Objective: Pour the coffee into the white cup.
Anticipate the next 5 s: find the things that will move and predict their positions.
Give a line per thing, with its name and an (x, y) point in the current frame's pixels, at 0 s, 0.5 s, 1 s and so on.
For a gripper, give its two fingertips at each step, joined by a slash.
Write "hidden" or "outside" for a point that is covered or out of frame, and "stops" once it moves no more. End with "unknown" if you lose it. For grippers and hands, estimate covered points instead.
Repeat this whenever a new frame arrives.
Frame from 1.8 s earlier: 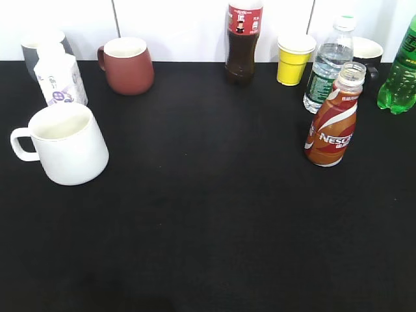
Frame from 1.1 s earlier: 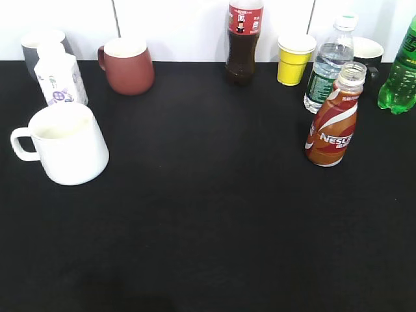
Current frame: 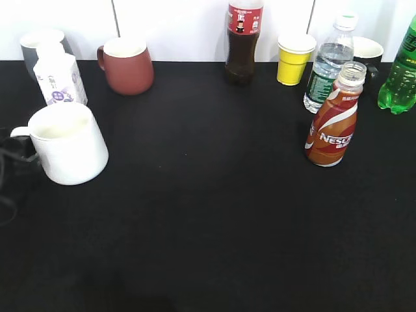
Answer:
white mug: (66, 144) (76, 131) (125, 106) (140, 103) (147, 103) (148, 105) (148, 106) (227, 120) (285, 130) (294, 131) (296, 131)
Nescafe coffee bottle: (334, 118) (334, 118) (334, 118) (334, 118) (334, 117) (335, 117) (335, 116) (358, 71) (377, 34) (385, 18) (384, 16)
robot's left gripper: (8, 135)/(36, 136) (45, 113)/(47, 113) (102, 74)/(104, 74) (127, 69)/(128, 70) (127, 73)/(129, 74) (128, 75)/(130, 76) (128, 76)/(130, 77) (193, 100)/(195, 101) (262, 80)/(264, 82) (270, 87)/(272, 89) (274, 86)/(276, 87)
robot's right gripper: outside outside outside outside (364, 157)/(403, 151) (314, 147)/(350, 138) (304, 119)/(331, 110) (314, 82)/(344, 67) (335, 15)/outside (337, 20)/outside (338, 23)/outside

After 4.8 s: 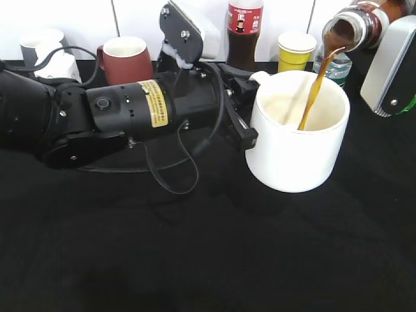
white mug: (296, 131) (296, 132) (265, 123) (209, 108) (140, 99) (125, 112) stops
Nescafe coffee bottle: (385, 16) (381, 16) (378, 23) (376, 36) (375, 44) (374, 45) (367, 68) (345, 91) (332, 103) stops
robot's left gripper: (274, 85)/(276, 87) (274, 86)/(276, 88) (274, 87)/(276, 89) (259, 72)/(261, 74) (111, 76)/(113, 77) (93, 100)/(95, 100) (65, 104)/(81, 106) (54, 82)/(71, 87) (52, 99)/(69, 104) outside/(24, 145) outside
robot's right gripper: (337, 23)/outside (339, 23)/outside (340, 22)/outside (326, 21)/outside (333, 30)/(365, 19) (332, 31)/(364, 20) (331, 56)/(362, 47) (306, 103)/(333, 96) (316, 129)/(350, 120) (357, 113)/(402, 106) outside

